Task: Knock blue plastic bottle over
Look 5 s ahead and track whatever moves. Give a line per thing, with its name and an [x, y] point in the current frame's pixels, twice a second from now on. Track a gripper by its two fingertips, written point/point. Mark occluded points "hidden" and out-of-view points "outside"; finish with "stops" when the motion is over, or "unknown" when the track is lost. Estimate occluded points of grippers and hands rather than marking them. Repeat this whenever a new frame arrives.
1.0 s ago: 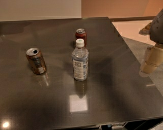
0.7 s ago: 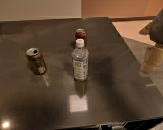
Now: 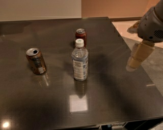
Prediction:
clear plastic water bottle: [80, 62] [80, 62] [80, 62] [80, 62] [80, 62] [84, 57] [88, 52] [92, 48] [99, 49] [97, 52] [96, 55]
robot gripper: [130, 69]/[128, 30] [113, 68]/[112, 32] [99, 71]/[98, 35] [89, 74]/[87, 39] [81, 74]/[80, 43] [84, 66]/[83, 39] [87, 58]/[85, 34] [91, 52]/[88, 32] [97, 54]/[91, 34] [96, 56]/[90, 39] [95, 59]/[89, 44]

